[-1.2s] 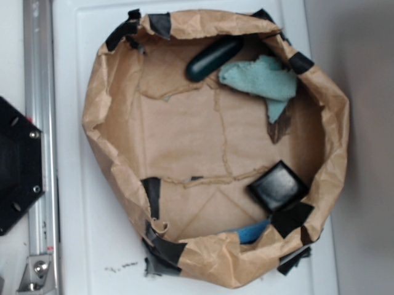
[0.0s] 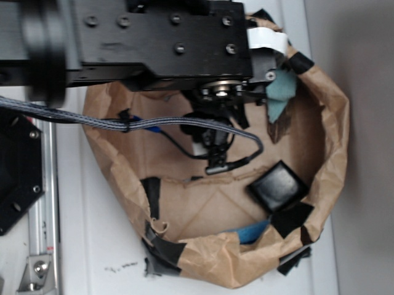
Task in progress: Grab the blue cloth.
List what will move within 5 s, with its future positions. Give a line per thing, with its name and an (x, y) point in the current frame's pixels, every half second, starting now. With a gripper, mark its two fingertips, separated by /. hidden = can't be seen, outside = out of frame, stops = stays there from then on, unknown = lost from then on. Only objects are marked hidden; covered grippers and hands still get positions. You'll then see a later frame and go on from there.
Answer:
brown wood piece: (279, 120) (279, 120) (279, 120) hidden hidden (284, 119) (285, 119) (288, 119) hidden hidden (280, 123)
black robot gripper: (244, 127)/(237, 63) (271, 141)/(265, 75) (276, 134)/(273, 72) (287, 120)/(285, 62) (288, 118)/(285, 60) (277, 120)/(273, 57) (262, 114)/(259, 52) (276, 114)/(276, 58) (272, 114)/(278, 65) (269, 110)/(276, 72) (267, 103)/(271, 79)

